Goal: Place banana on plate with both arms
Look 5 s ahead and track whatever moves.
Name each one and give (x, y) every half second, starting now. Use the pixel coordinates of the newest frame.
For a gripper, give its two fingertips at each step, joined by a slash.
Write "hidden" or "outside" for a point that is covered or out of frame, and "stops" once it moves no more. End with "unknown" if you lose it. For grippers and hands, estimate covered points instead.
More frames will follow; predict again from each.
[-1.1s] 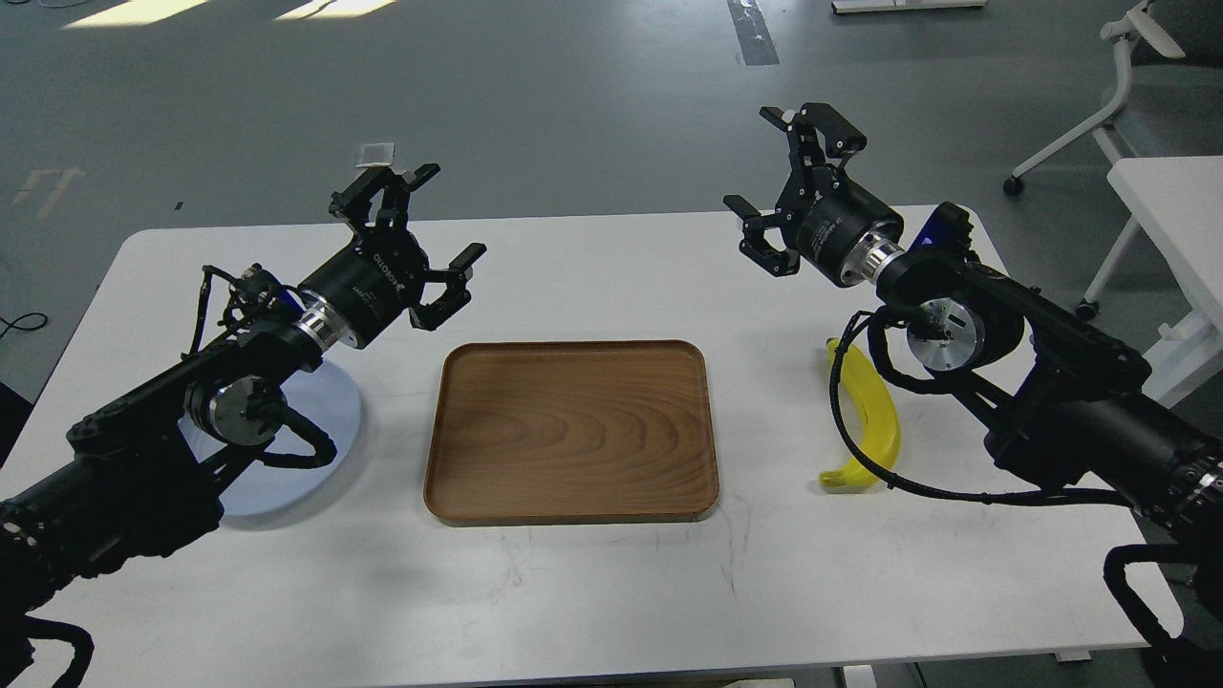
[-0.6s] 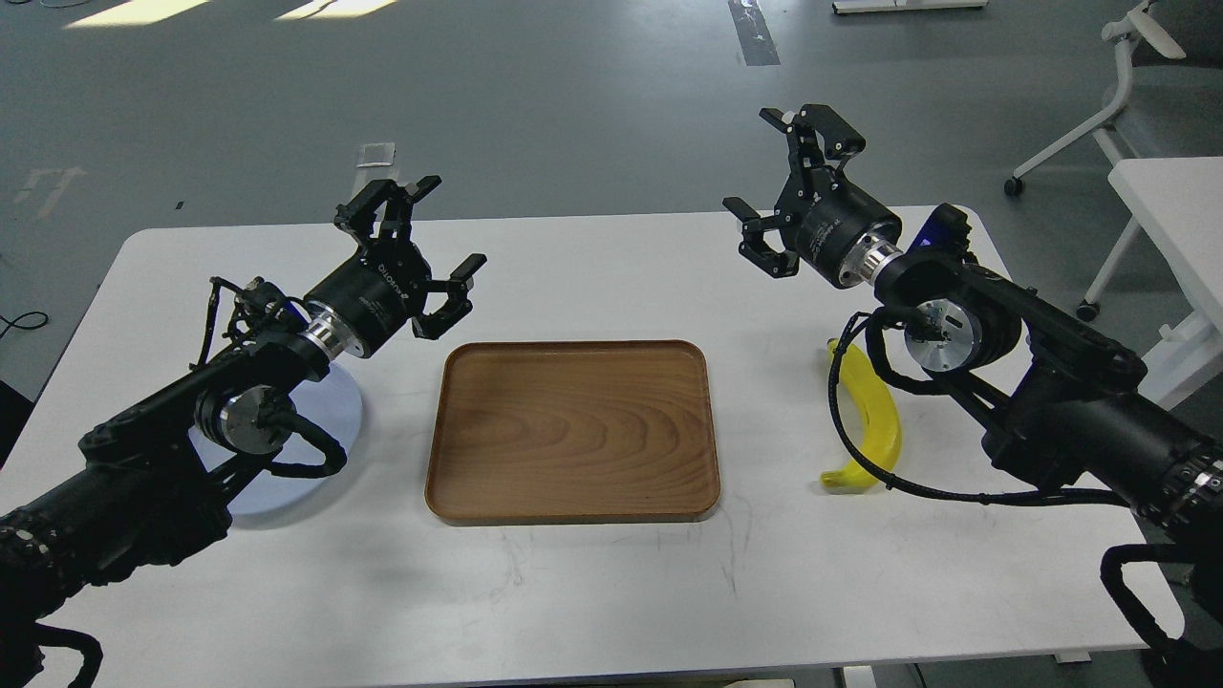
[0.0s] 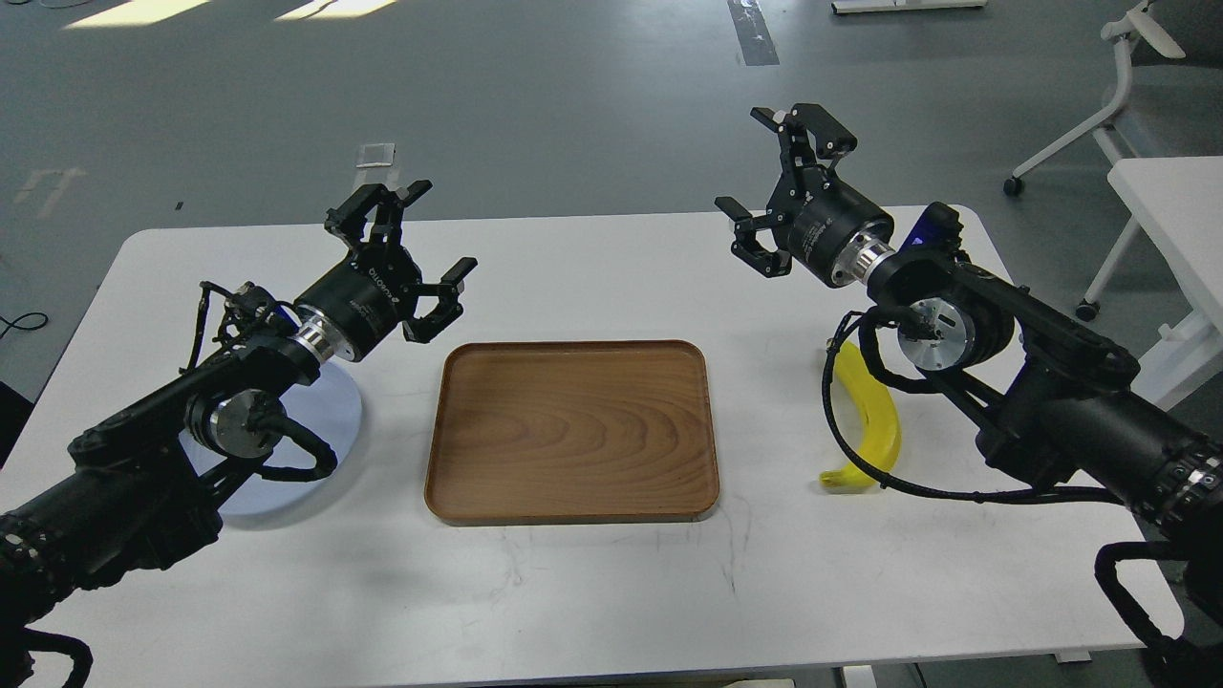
light blue plate: (268, 434) (268, 434) (268, 434) (268, 434) (268, 434) (268, 434) (268, 434) (268, 434) (269, 428) (265, 397) (385, 399)
robot's left gripper: (418, 177)/(465, 247) (418, 178)/(465, 248) (406, 175)/(452, 245) (363, 165)/(405, 235) (293, 235)/(245, 255) (202, 379)/(137, 386) (223, 402)/(163, 409) (216, 406)/(159, 413) (192, 419)/(183, 420) (179, 382)/(179, 382) (269, 310)/(269, 310)
robot's right gripper: (758, 114)/(722, 196) (751, 119)/(717, 200) (740, 131)/(710, 212) (740, 130)/(710, 211) (761, 143)/(733, 223) (767, 145)/(739, 225) (772, 146)/(744, 225) (775, 150)/(746, 228) (776, 150)/(748, 228) (777, 150)/(748, 228) (787, 138)/(757, 216)

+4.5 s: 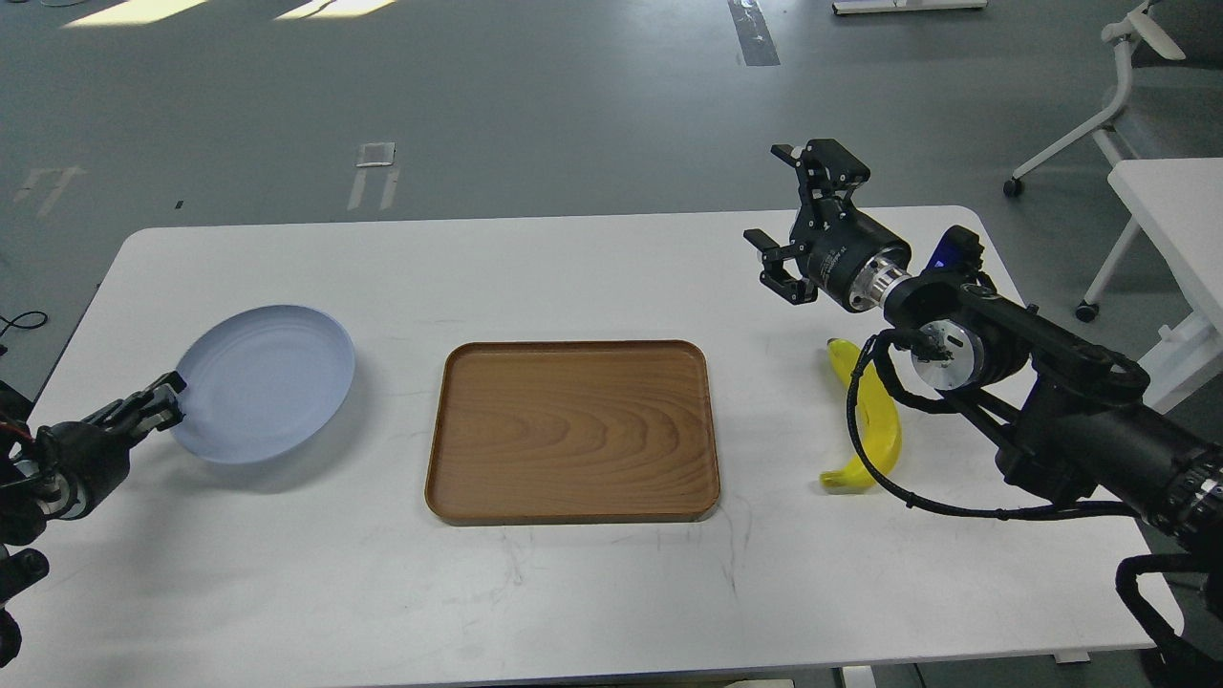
light blue plate: (262, 384) (398, 401) (535, 418) (559, 422) stops
yellow banana: (869, 415) (869, 415) (869, 415) (869, 415) (869, 415) (869, 415) (862, 408) (793, 373) (638, 364) (583, 398) (585, 407)
robot's left gripper: (176, 377)/(176, 377) (289, 307)/(289, 307) (481, 353)/(481, 353) (506, 368)/(493, 363) (512, 258)/(468, 276) (433, 61)/(462, 139) (399, 86)/(431, 163) (401, 95)/(432, 171) (383, 90)/(415, 166) (357, 89)/(391, 166) (368, 104)/(407, 179)
robot's right gripper: (777, 150)/(749, 228) (788, 136)/(758, 214) (827, 112)/(793, 192) (828, 113)/(794, 193) (837, 113)/(812, 194) (845, 345)/(903, 347) (848, 413)/(864, 411) (821, 366)/(821, 366) (626, 349)/(626, 349) (561, 404)/(608, 357) (619, 118)/(659, 174)

